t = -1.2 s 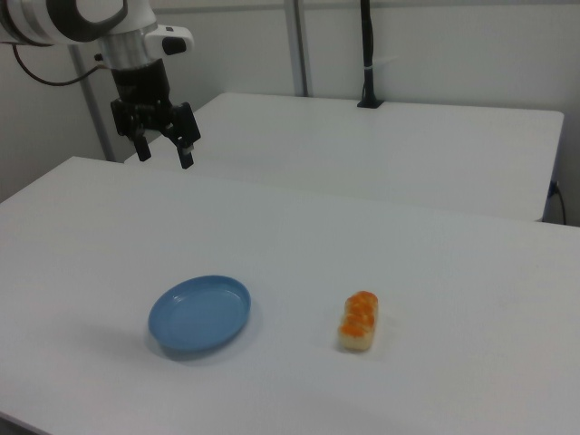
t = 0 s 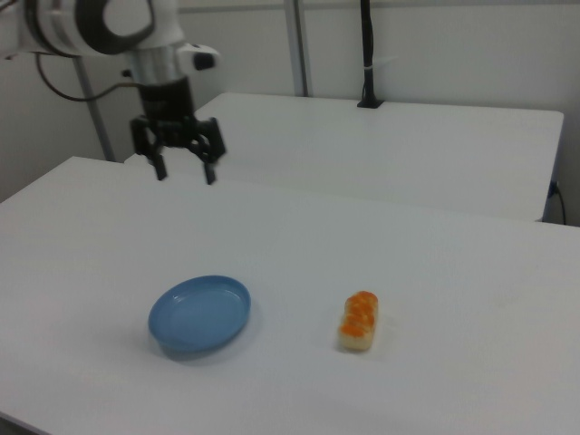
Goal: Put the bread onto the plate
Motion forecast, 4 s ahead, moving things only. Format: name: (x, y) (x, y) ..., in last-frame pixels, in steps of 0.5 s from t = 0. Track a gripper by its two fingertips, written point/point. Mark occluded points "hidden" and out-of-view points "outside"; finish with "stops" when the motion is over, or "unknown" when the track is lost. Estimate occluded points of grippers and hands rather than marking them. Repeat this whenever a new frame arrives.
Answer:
orange-topped bread: (359, 321) (359, 321) (356, 321) (353, 321) (344, 311) (294, 307) (244, 303) (200, 300) (204, 305)
gripper: (209, 183)/(165, 179) (307, 235)/(262, 229) (371, 305)/(324, 298) (373, 325)/(339, 321) (355, 313)/(341, 312) (252, 264)/(239, 263) (193, 282)/(180, 282) (211, 303)/(195, 302) (225, 296)/(188, 293)

